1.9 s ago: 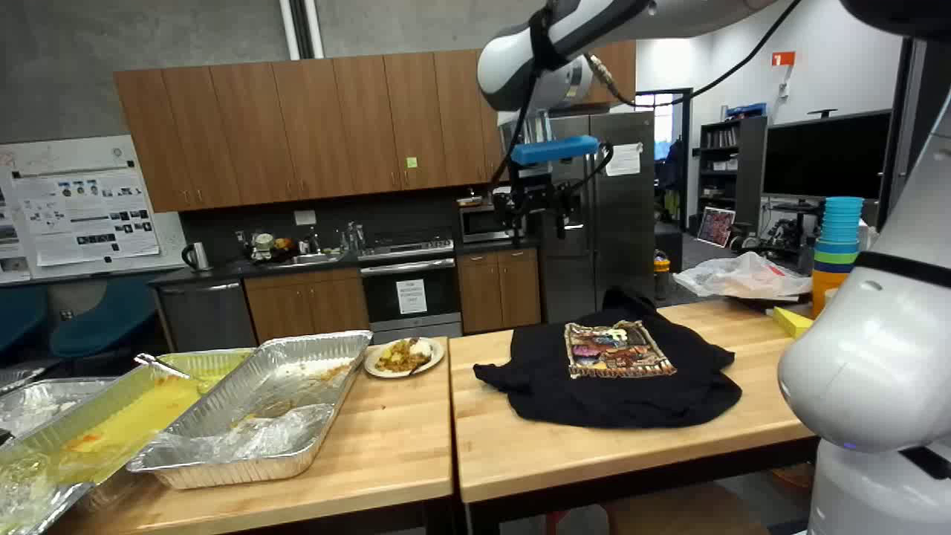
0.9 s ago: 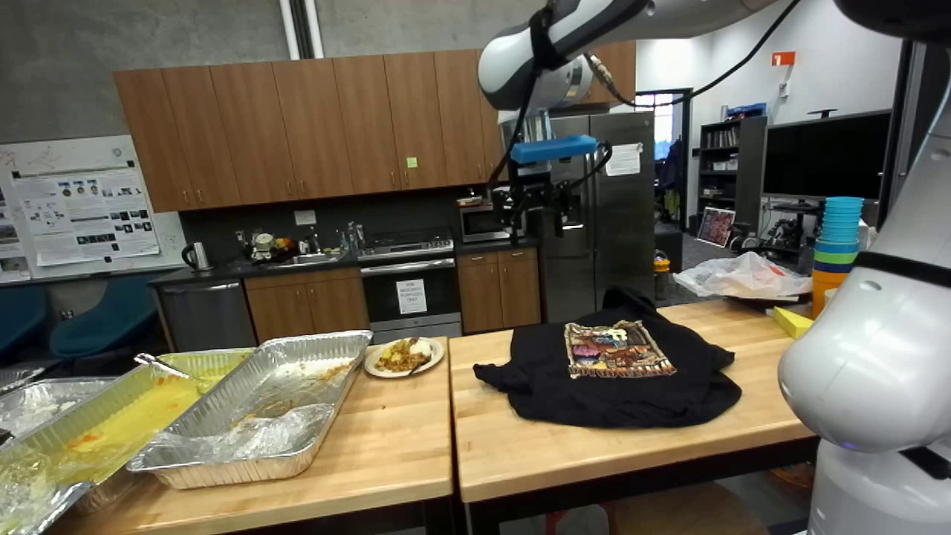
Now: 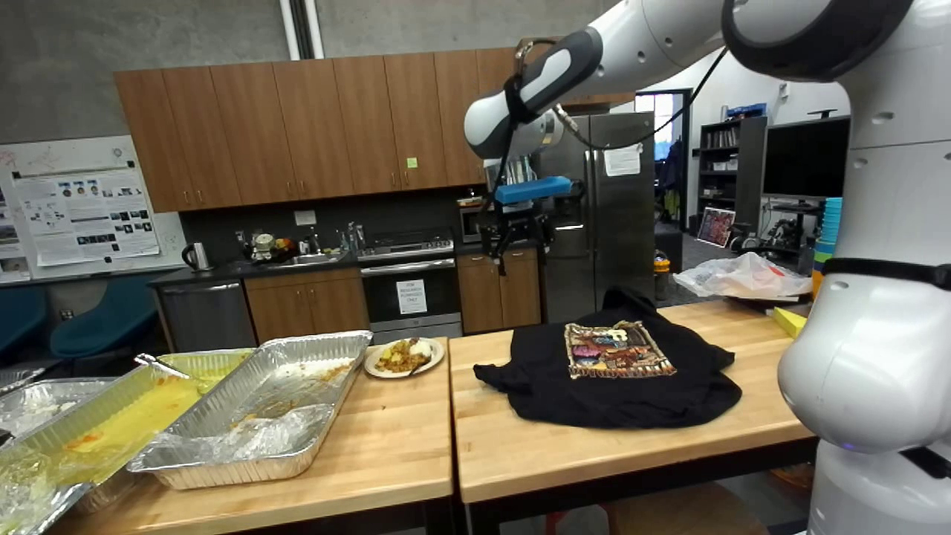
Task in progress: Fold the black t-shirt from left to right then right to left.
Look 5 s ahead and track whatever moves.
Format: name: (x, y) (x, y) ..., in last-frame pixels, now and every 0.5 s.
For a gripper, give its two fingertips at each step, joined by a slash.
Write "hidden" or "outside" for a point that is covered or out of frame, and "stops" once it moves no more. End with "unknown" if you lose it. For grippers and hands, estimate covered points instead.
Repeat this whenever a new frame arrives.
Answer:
gripper: (542, 267)/(504, 277) (532, 284)/(495, 293) (532, 286)/(496, 294) (520, 293)/(484, 301) (519, 331)/(485, 340) (514, 352)/(481, 360) (506, 359)/(473, 369) (506, 360)/(474, 372) (505, 363)/(473, 376) stops

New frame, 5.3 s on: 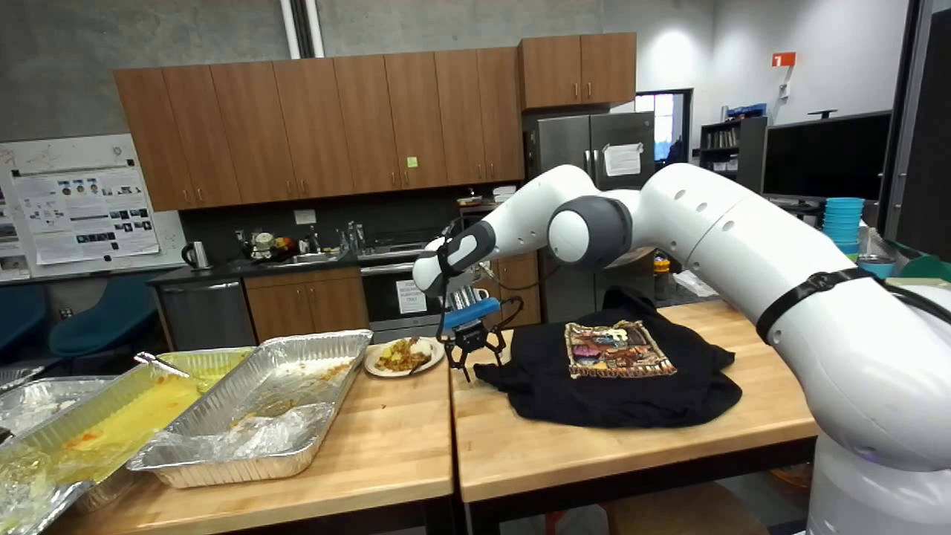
black t-shirt with colourful print: (614, 367) (613, 367) (600, 369) (576, 369) (573, 359) (576, 352) (592, 352) (602, 357) (606, 360) stops
gripper: (500, 368)/(469, 381) (491, 372)/(479, 376) (471, 360)/(469, 361) (455, 330)/(453, 330) (479, 279)/(477, 280) (531, 249)/(529, 249) (588, 253)/(586, 253) (623, 269)/(620, 269) (635, 293)/(633, 293) (632, 311)/(631, 311) (628, 322)/(622, 324)

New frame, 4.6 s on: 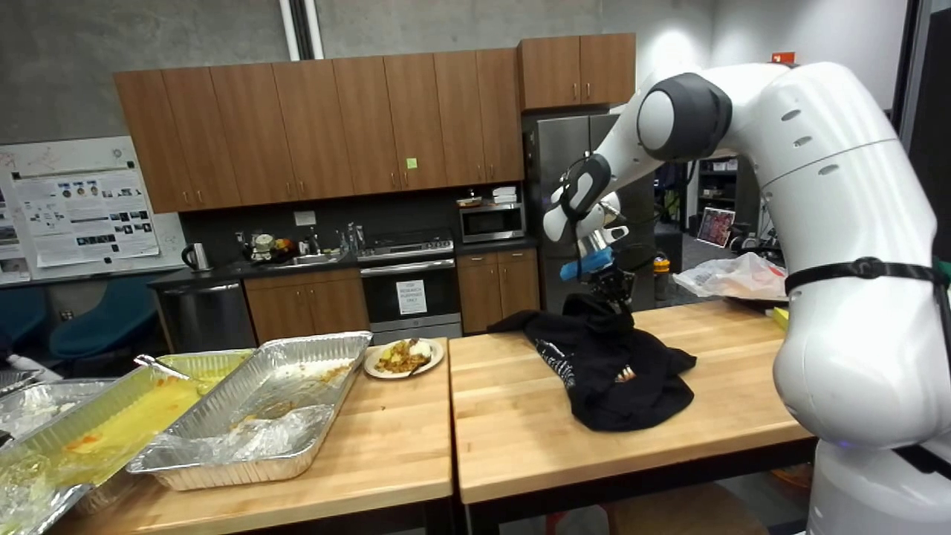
gripper: (631, 314)/(629, 314) (630, 321)/(620, 324) (633, 308)/(609, 313) (615, 320)/(588, 324) (608, 338)/(582, 344) (600, 346)/(575, 355) (594, 357)/(569, 369) (568, 366)/(538, 376) (534, 360)/(499, 363) (573, 317)/(540, 315) (601, 328)/(571, 330)

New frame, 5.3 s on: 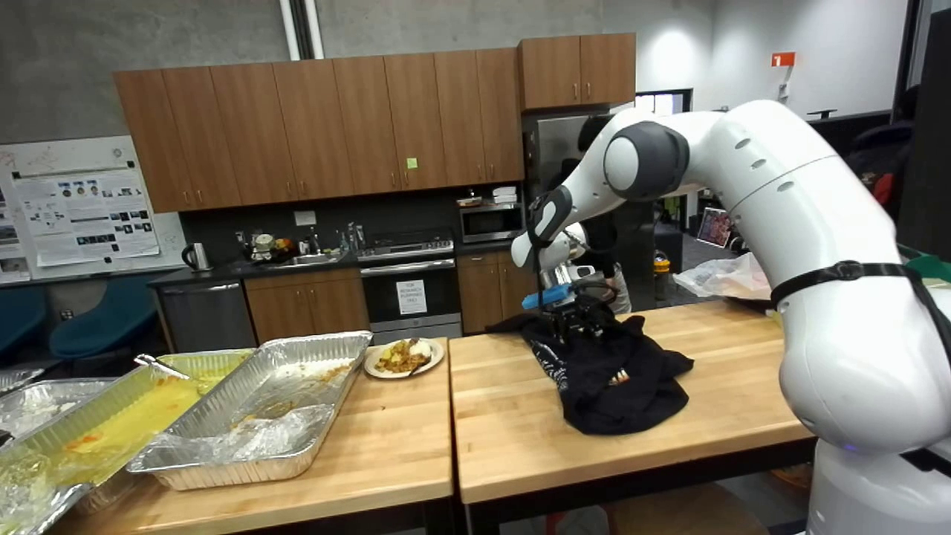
black t-shirt with colourful print: (603, 369) (602, 370) (575, 377) (540, 388) stops
gripper: (600, 346)/(572, 351) (601, 360)/(575, 369) (580, 368)/(550, 376) (543, 377)/(508, 382) (531, 363)/(496, 367) (541, 329)/(506, 330) (550, 321)/(516, 321) (558, 325)/(526, 324) (569, 307)/(538, 307) (581, 286)/(550, 288) (577, 282)/(547, 285)

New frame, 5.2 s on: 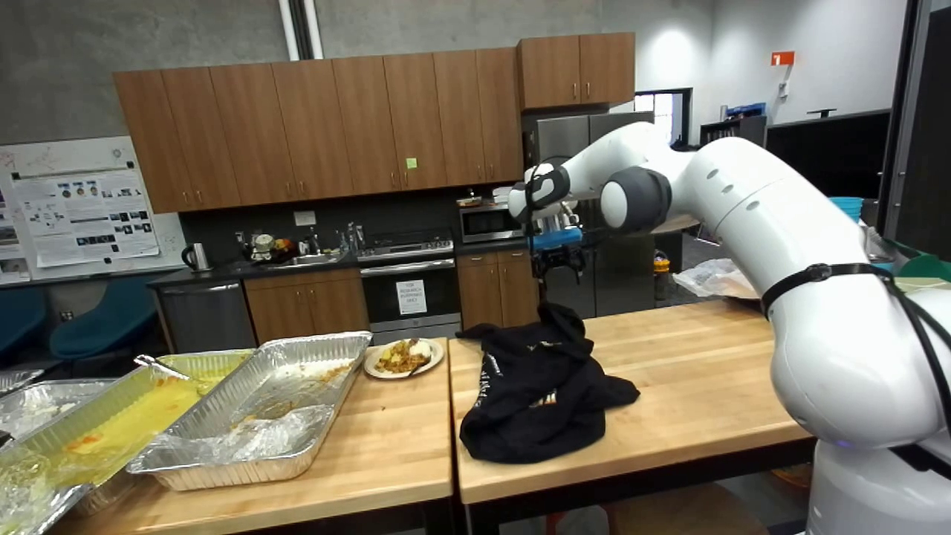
black t-shirt with colourful print: (533, 391) (533, 391) (533, 391) (533, 391) (533, 391) (533, 391) (533, 391) (536, 389) (542, 379) (543, 362) (541, 347)
gripper: (579, 284)/(549, 289) (591, 298)/(561, 306) (604, 316)/(574, 326) (593, 313)/(562, 319) (589, 323)/(558, 327) (589, 338)/(562, 343) (585, 343)/(576, 344) (579, 326)/(579, 326) (571, 282)/(571, 282) (547, 252)/(547, 252) (534, 229)/(534, 230)

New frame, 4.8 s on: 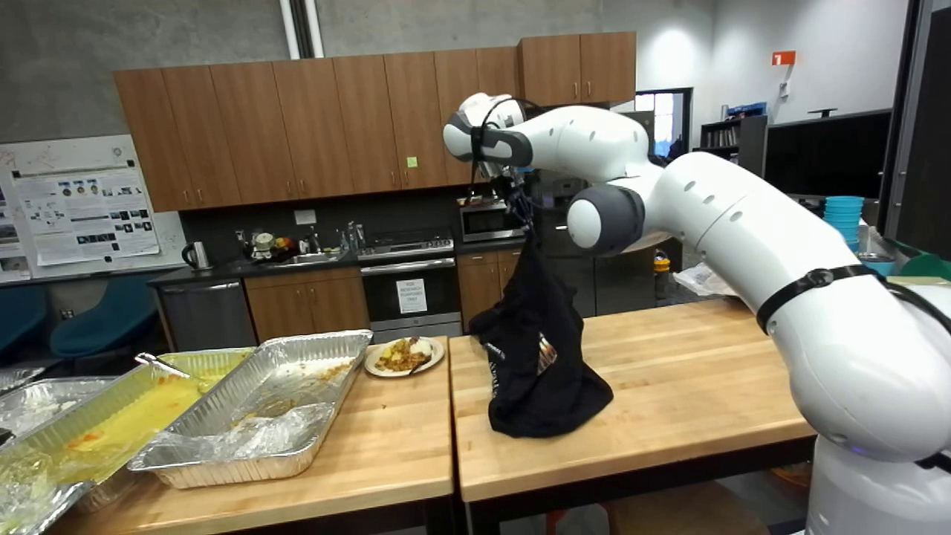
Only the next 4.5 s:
black t-shirt with colourful print: (539, 354) (542, 337) (545, 346) (545, 353) (545, 361) (544, 365) (544, 369) (540, 372) stops
gripper: (534, 238)/(534, 238) (544, 222)/(544, 222) (562, 221)/(562, 221) (560, 237)/(560, 237) (565, 259)/(565, 259) (562, 265)/(562, 265) (546, 267)/(546, 267) (530, 265)/(530, 267) (523, 245)/(515, 253) (553, 217)/(534, 229)

